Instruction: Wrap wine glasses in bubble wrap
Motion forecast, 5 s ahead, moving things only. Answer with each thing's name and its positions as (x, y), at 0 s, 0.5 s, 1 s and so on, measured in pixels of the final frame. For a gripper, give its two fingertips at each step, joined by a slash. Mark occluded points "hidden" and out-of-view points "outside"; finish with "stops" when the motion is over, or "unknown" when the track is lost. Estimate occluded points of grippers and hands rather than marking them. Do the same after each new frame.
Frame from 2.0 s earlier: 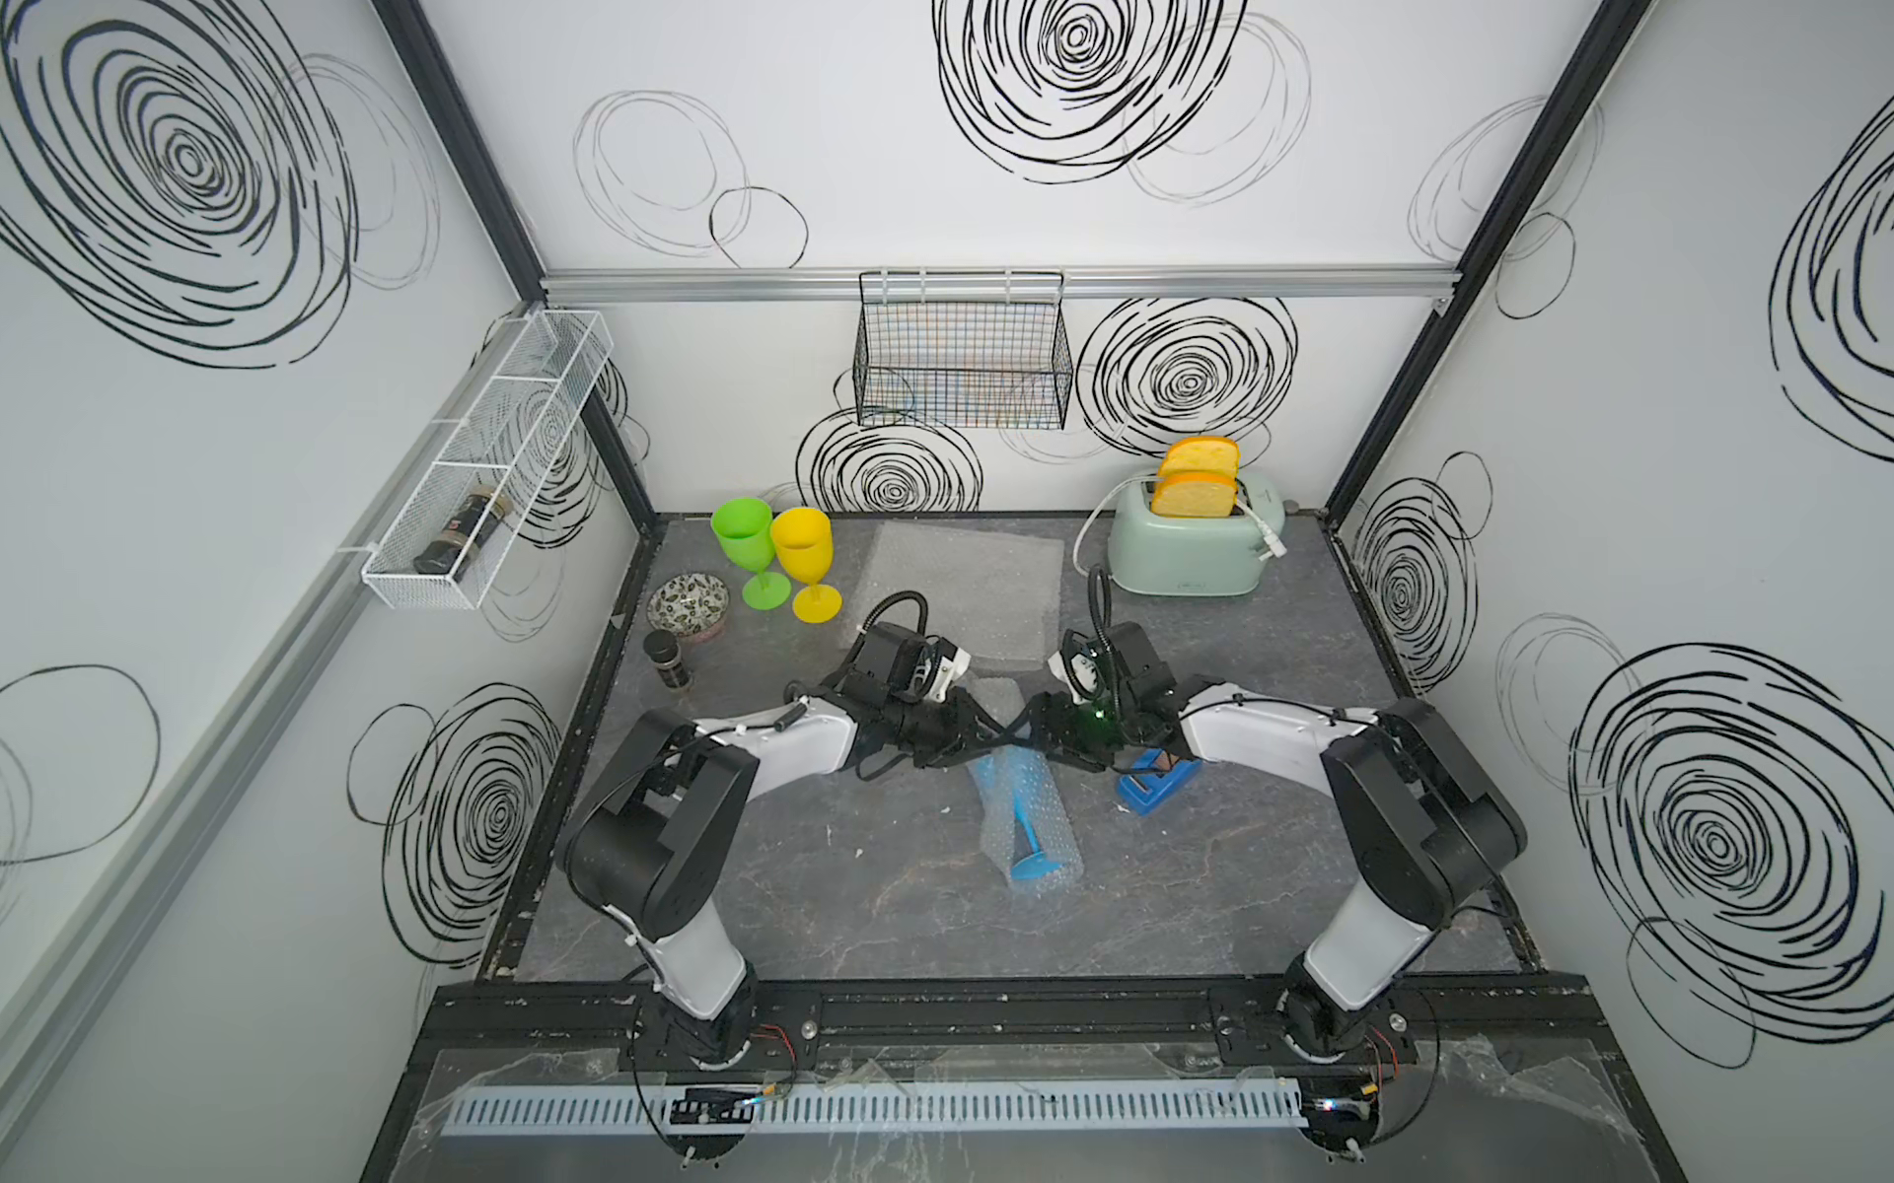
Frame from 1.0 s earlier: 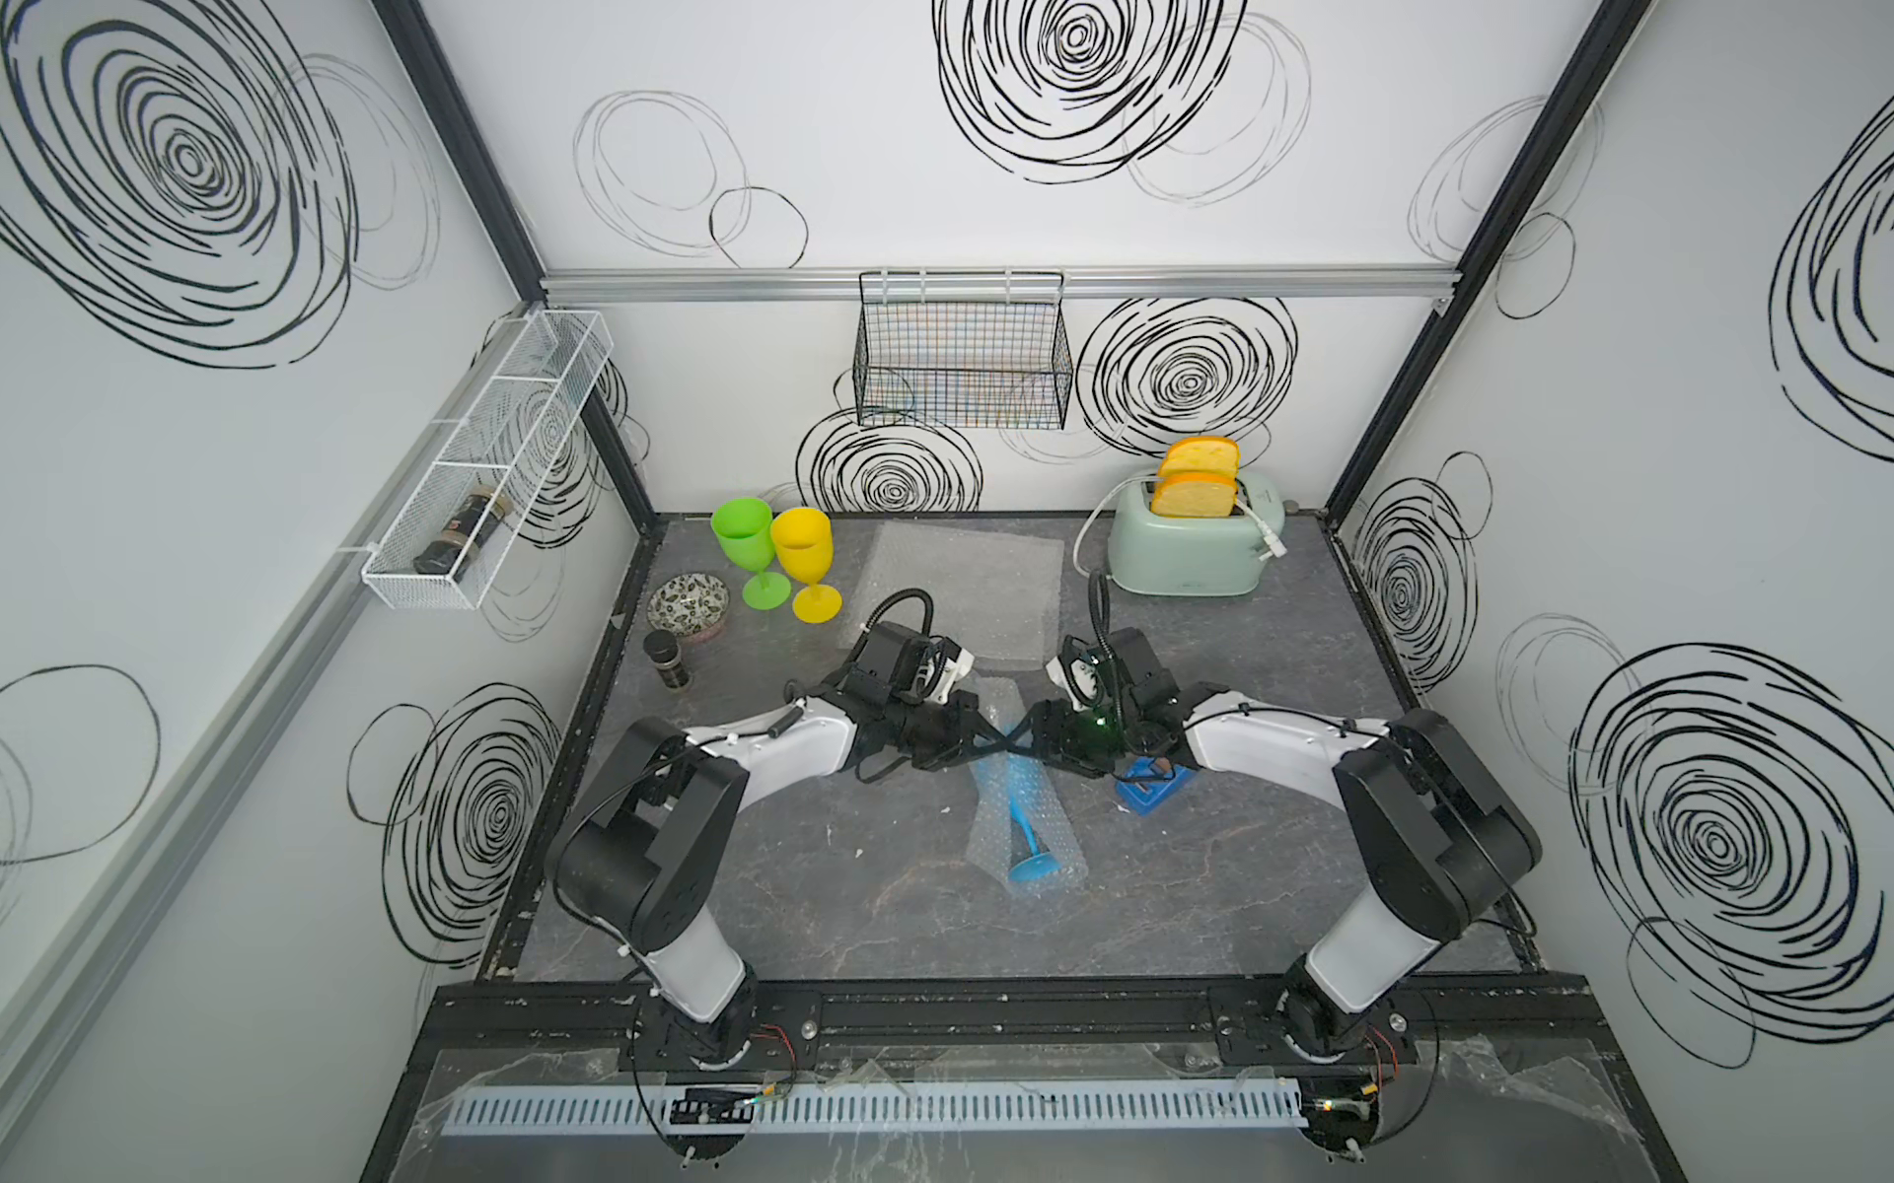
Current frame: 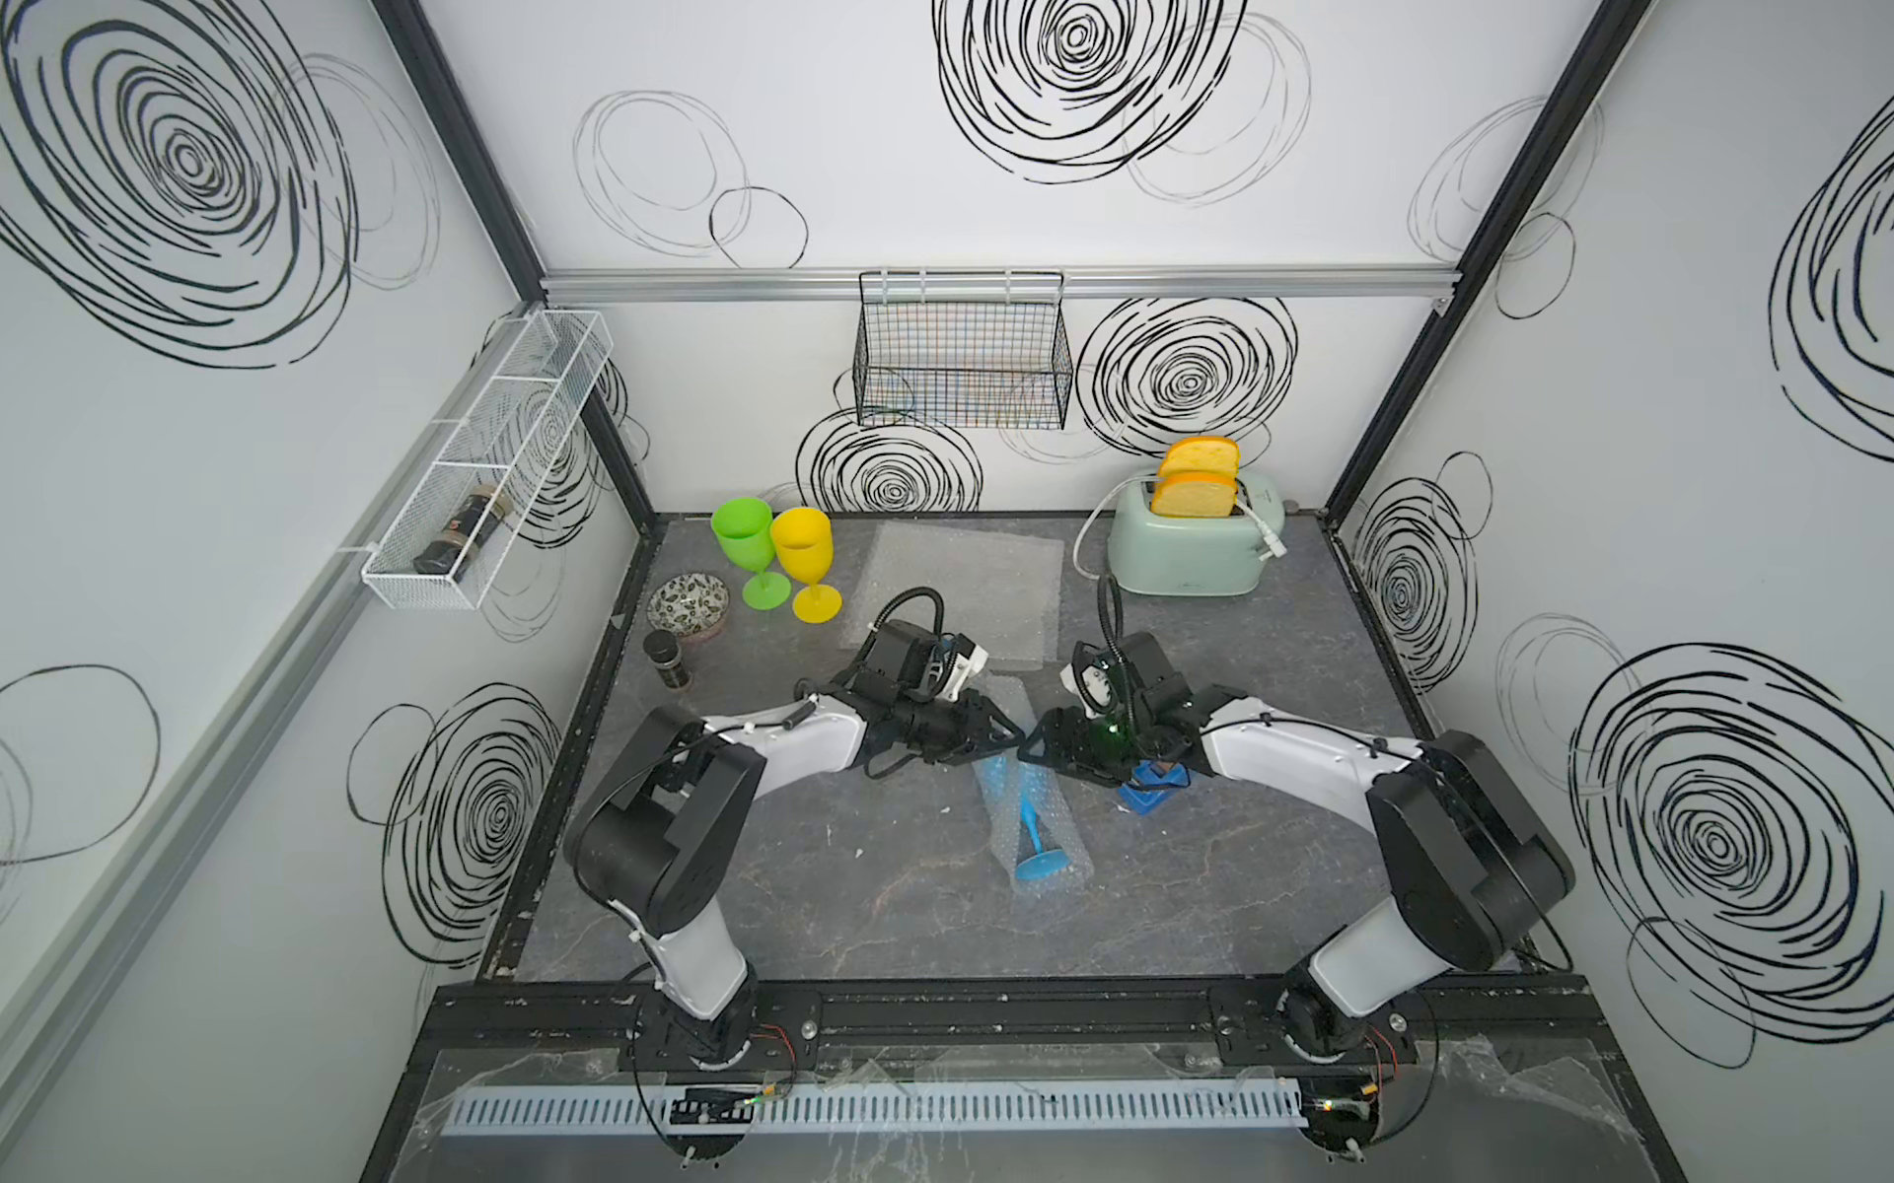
robot's left gripper: (1011, 746)/(1024, 740) (1013, 745)/(1027, 740) (1013, 744)/(1027, 740) (1013, 744)/(1027, 739) (1013, 744)/(1027, 739) (1013, 744)/(1027, 739) (1014, 744)/(1027, 739) (1005, 744)/(1033, 735) (943, 767)/(993, 750) (958, 773)/(1000, 758) (961, 761)/(998, 750)
robot's right gripper: (1018, 755)/(1055, 769) (1006, 756)/(1045, 763) (1019, 778)/(1046, 780) (1040, 774)/(1042, 774) (1017, 761)/(1049, 762) (1038, 771)/(1044, 771) (1043, 780)/(1044, 781) (1028, 785)/(1029, 785) (1017, 788)/(1019, 788) (1006, 792)/(1007, 792) (996, 787)/(999, 788)

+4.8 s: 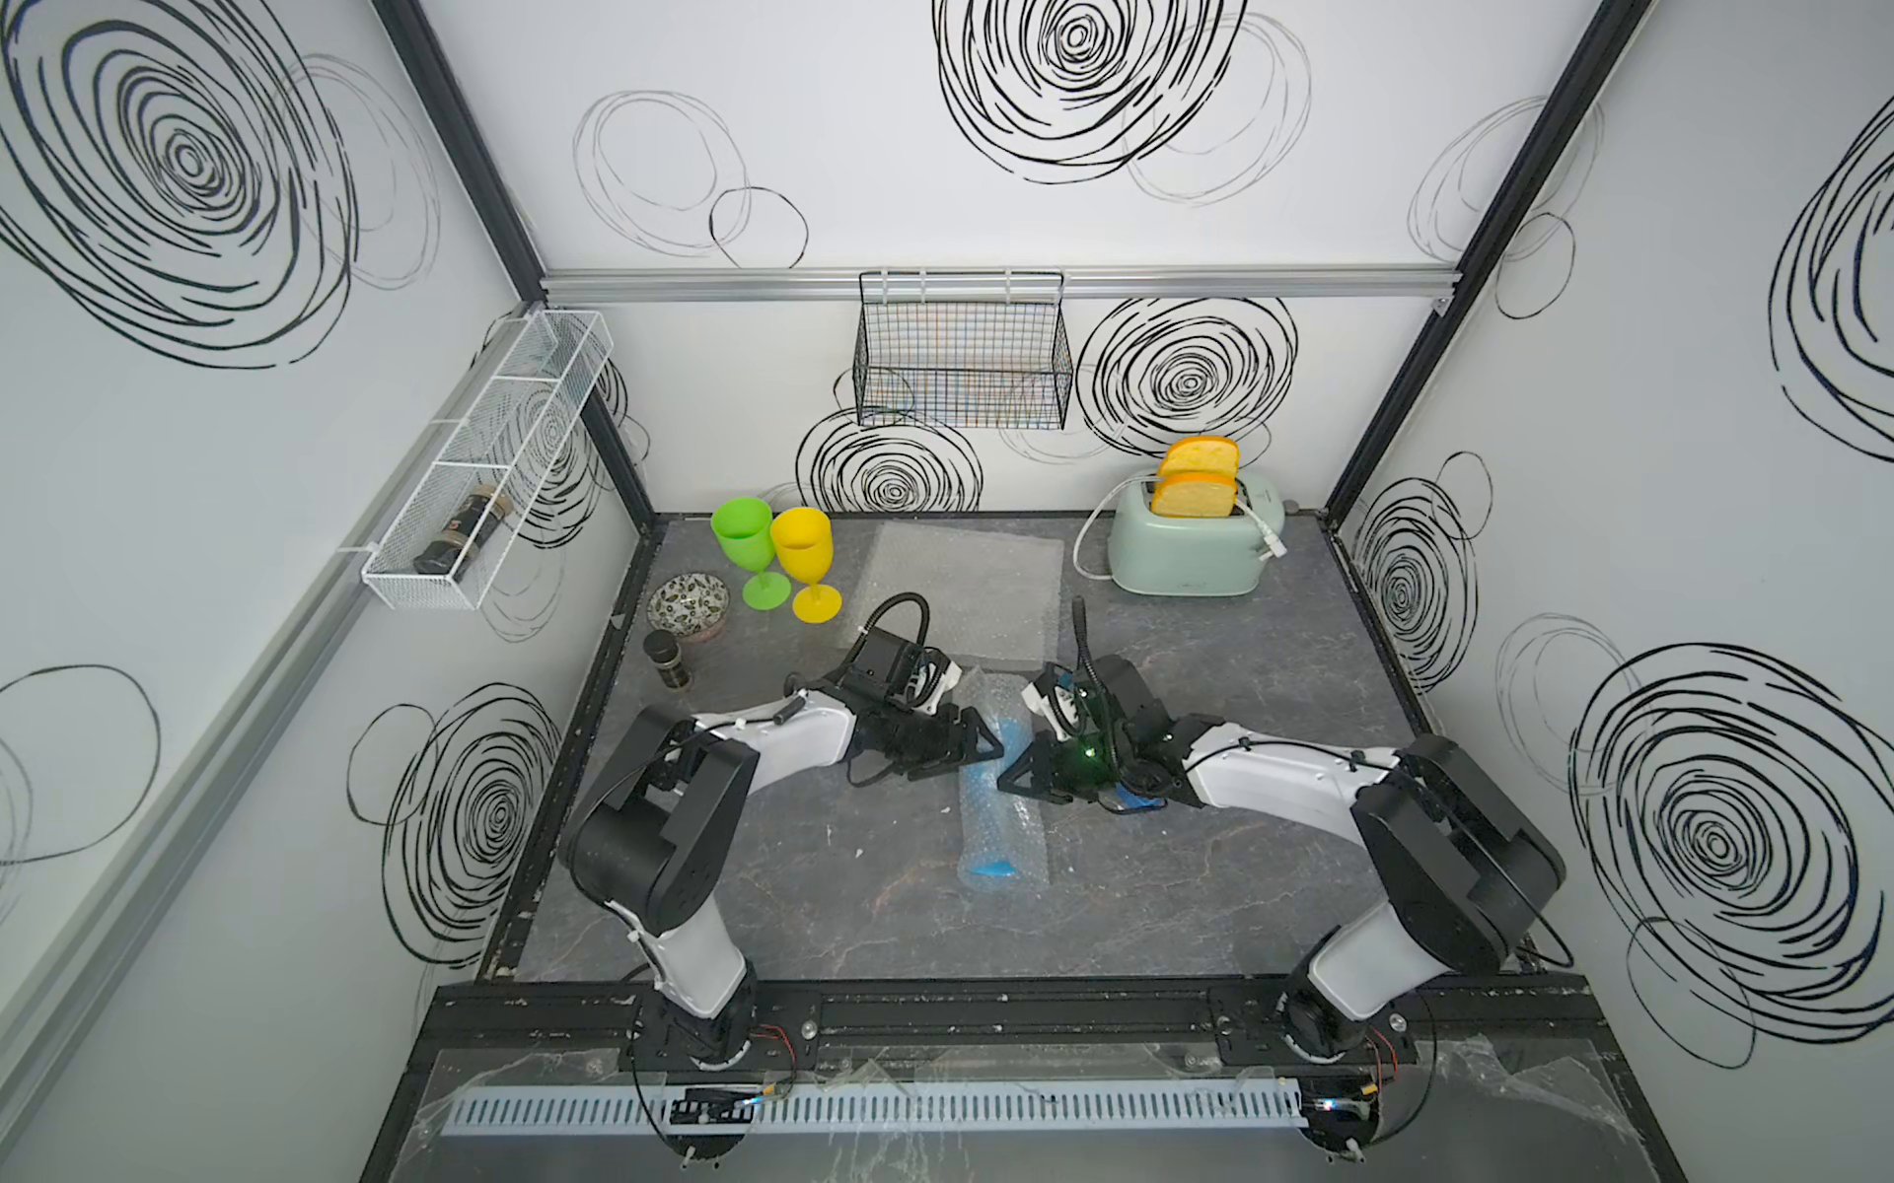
blue tape dispenser: (1157, 778) (1157, 778) (1159, 775) (1163, 769) (1163, 769) (1166, 765) (1178, 745) (1187, 728) (1181, 728) stops
robot's right gripper: (998, 787)/(1000, 788) (1044, 770)/(1058, 776) (1142, 777)/(1158, 799) (1160, 766)/(1167, 784) (1147, 768)/(1152, 783) (1149, 774)/(1150, 776) (1169, 730)/(1169, 732) (1176, 721)/(1176, 723) (1177, 711)/(1177, 713) stops

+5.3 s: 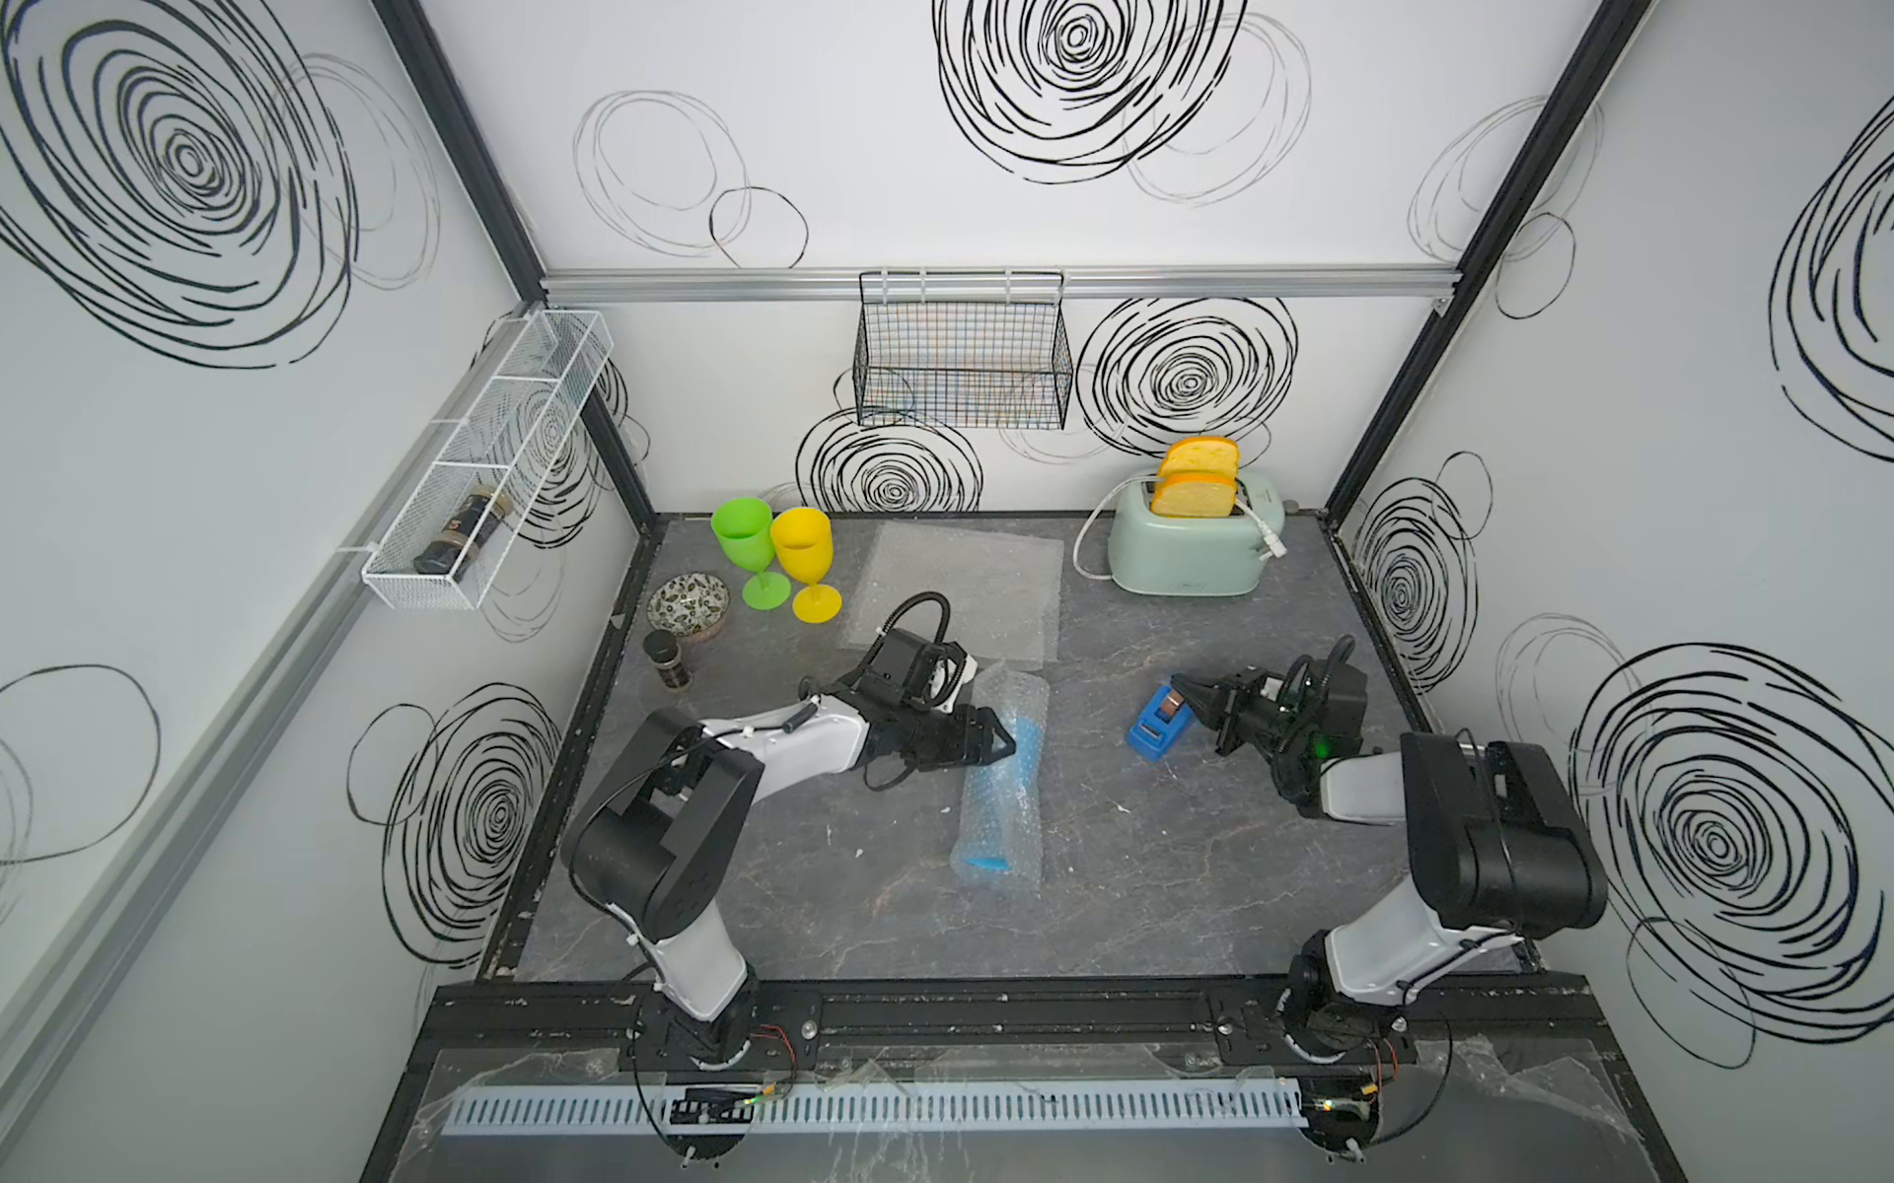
robot's right gripper: (1172, 677)/(1172, 679) (1164, 678)/(1163, 680) (1160, 674)/(1160, 676) (1156, 679)/(1156, 681) (1160, 674)/(1159, 676) (1153, 690)/(1153, 692) (1148, 687)/(1148, 689) (1126, 747)/(1126, 749) (1122, 767)/(1122, 769) (1125, 774)/(1125, 776) (1102, 739)/(1103, 740)

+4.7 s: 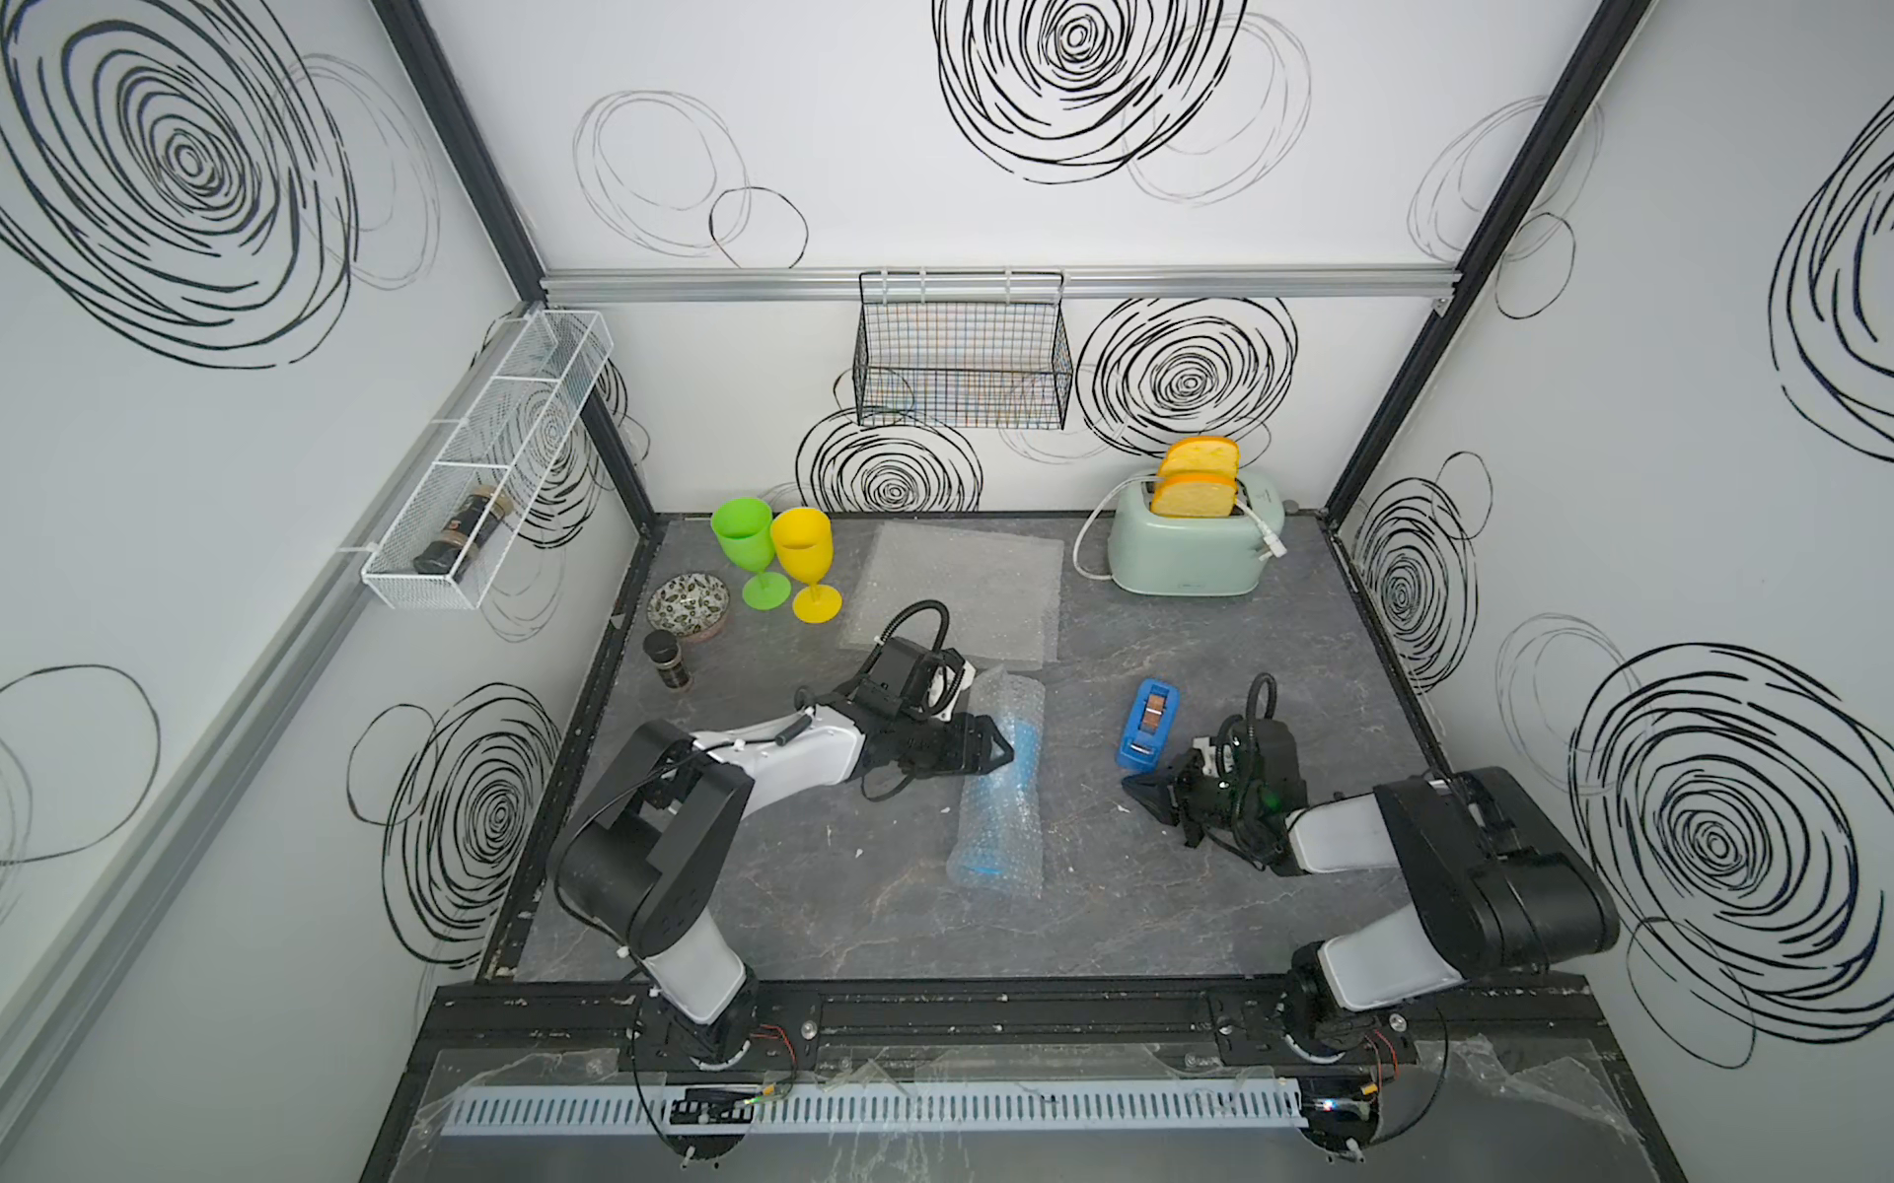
robot's right gripper: (1124, 784)/(1125, 786) (1061, 738)/(1062, 739) (1024, 788)/(1026, 788) (1014, 781)/(1016, 781) (1019, 781)/(1027, 780) (1018, 781)/(1035, 780) (1024, 781)/(1045, 780) (1009, 783)/(1027, 780) stops

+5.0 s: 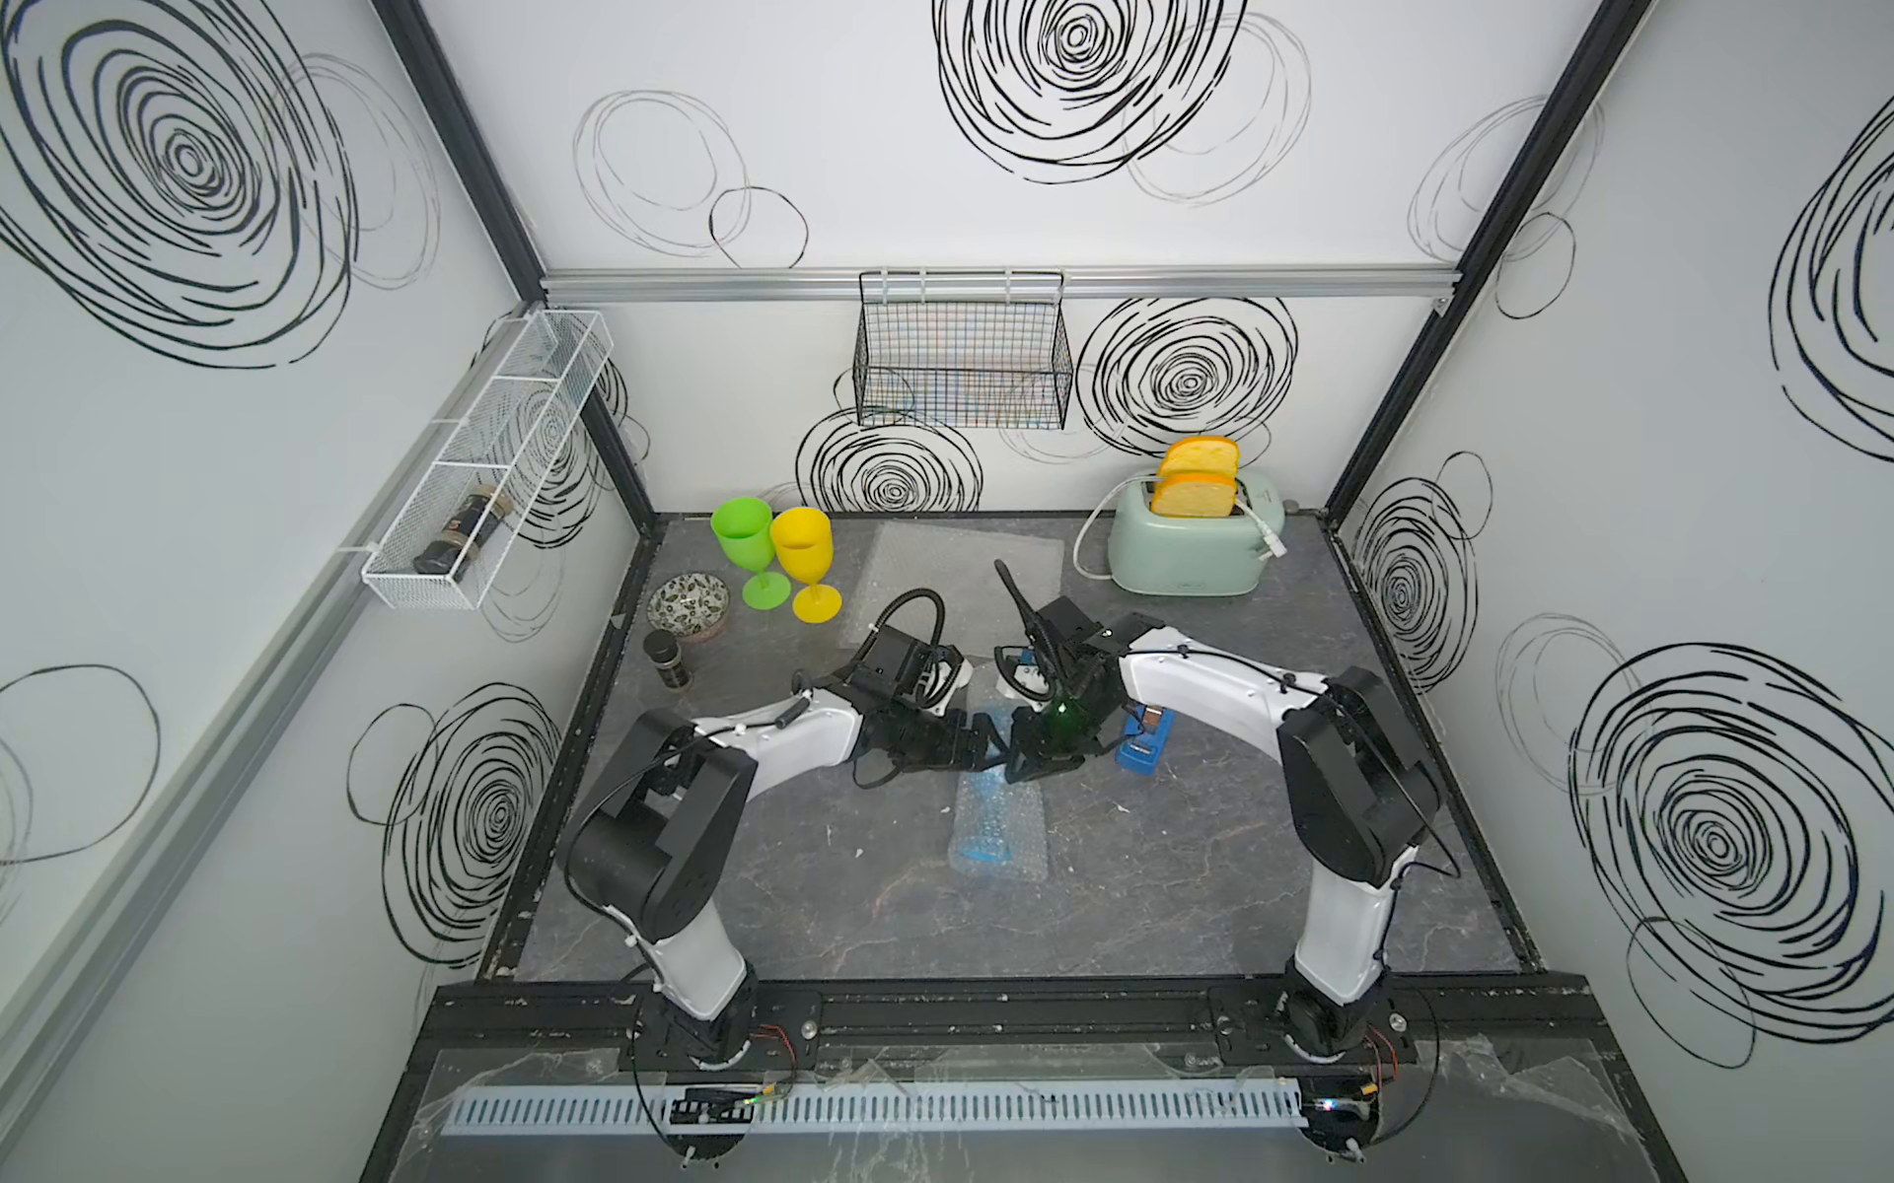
robot's left gripper: (960, 759)/(1009, 759) (967, 757)/(1008, 761) (969, 757)/(1010, 762) (969, 757)/(1010, 762) (969, 758)/(1010, 763) (971, 758)/(1011, 763) (970, 759)/(1012, 765) (948, 742)/(1001, 739) (940, 730)/(991, 725) (956, 731)/(998, 719) (971, 726)/(1002, 712)
robot's right gripper: (1008, 777)/(1023, 776) (1004, 778)/(1025, 776) (1040, 761)/(1060, 761) (1017, 775)/(1019, 775) (1020, 785)/(1022, 785) (1029, 780)/(1031, 780) (1028, 781)/(1032, 781) (1036, 725)/(1070, 740) (1016, 667)/(1046, 663) (1019, 737)/(1050, 750) (999, 738)/(1022, 750)

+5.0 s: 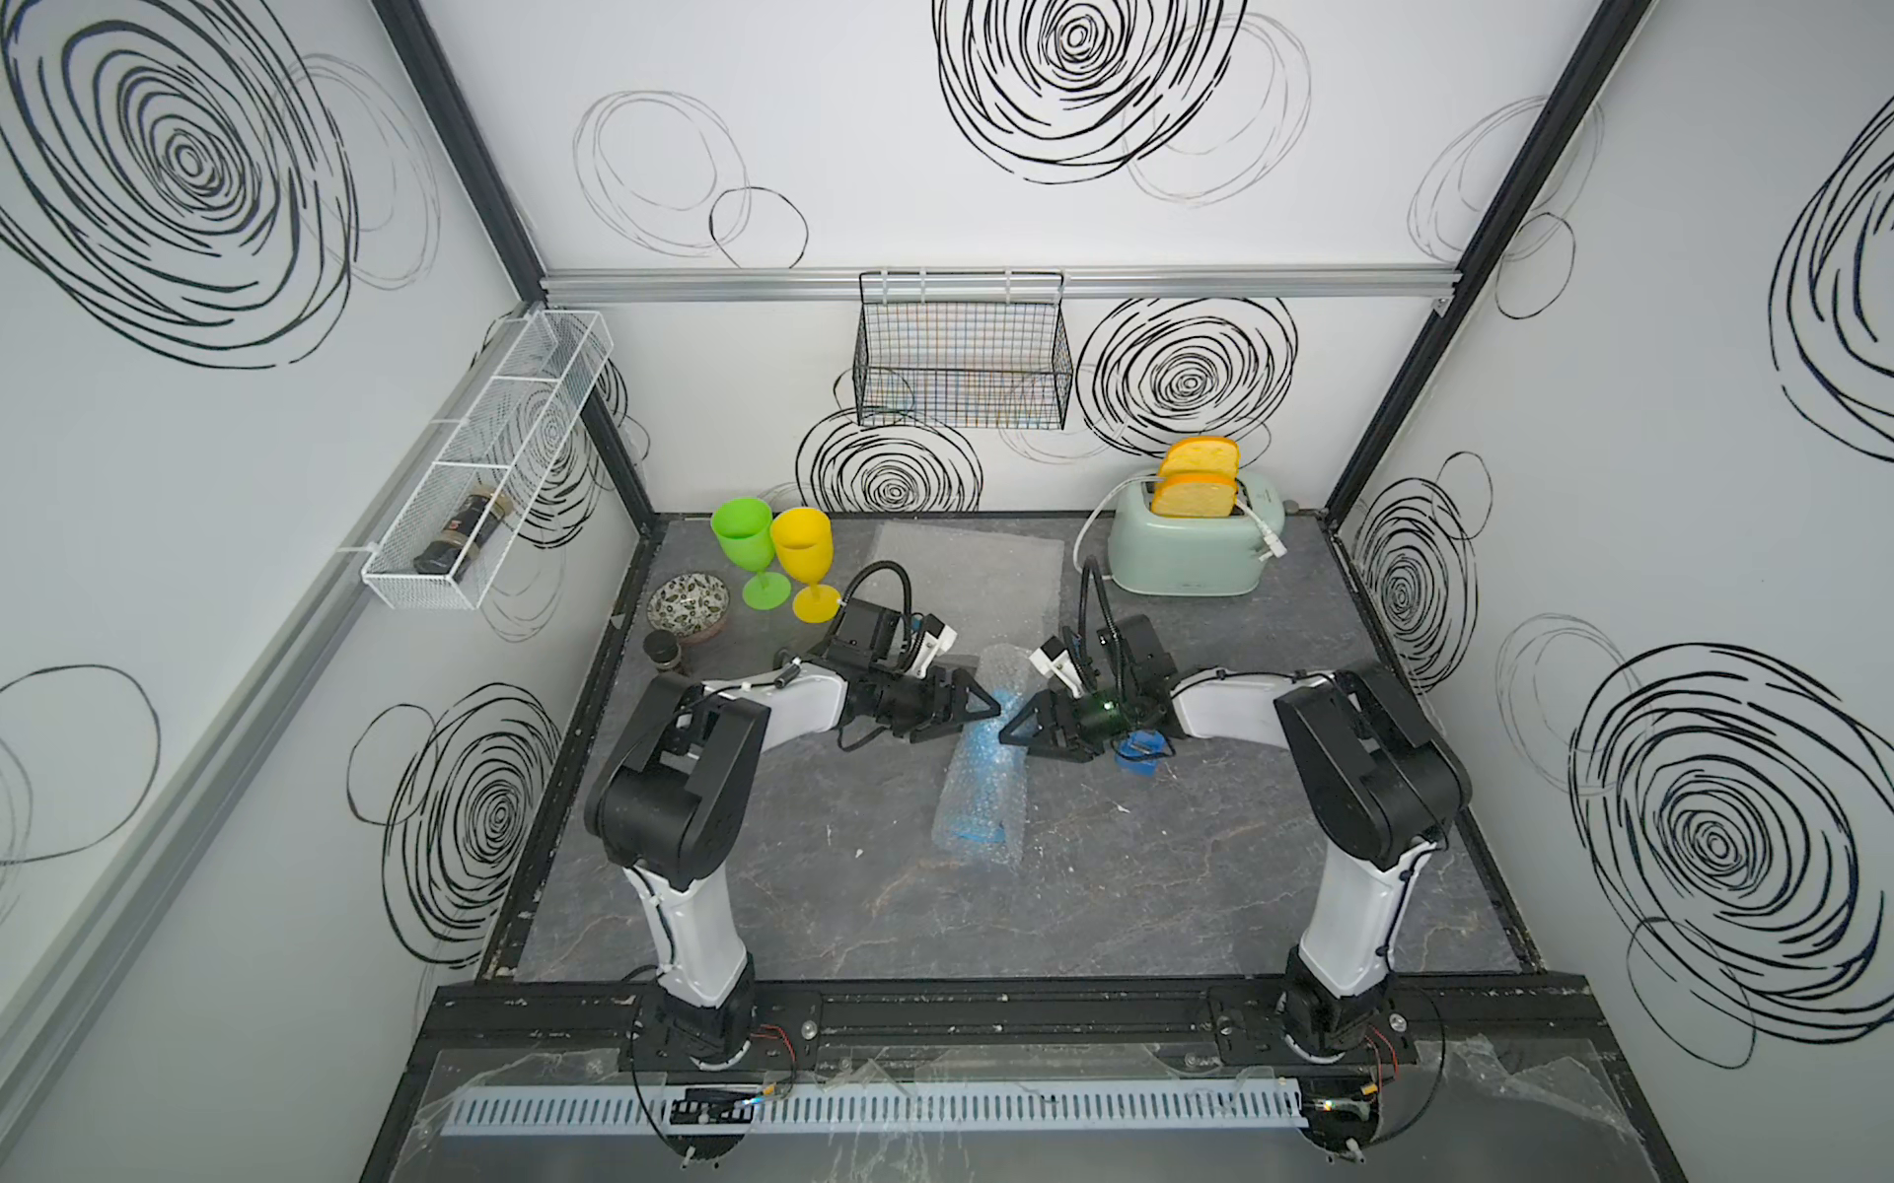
blue wine glass: (988, 763) (987, 726) (973, 722) (969, 748) stops
clear bubble wrap sheet: (988, 754) (990, 717) (976, 715) (972, 746) (965, 748) (965, 757) stops
robot's left gripper: (970, 725)/(1001, 711) (970, 685)/(999, 681) (956, 693)/(990, 725) (937, 746)/(964, 799) (935, 740)/(960, 792) (924, 750)/(953, 817) (891, 703)/(934, 754) (895, 701)/(937, 729) (916, 723)/(944, 742) (925, 726)/(945, 741) (908, 672)/(942, 700)
robot's right gripper: (999, 738)/(1021, 749) (1000, 706)/(1019, 697) (984, 754)/(1004, 715) (970, 781)/(986, 725) (974, 787)/(992, 730) (985, 801)/(1006, 743) (1005, 794)/(1030, 733) (1004, 703)/(1033, 669) (979, 738)/(1004, 708) (948, 738)/(975, 717) (963, 742)/(982, 731)

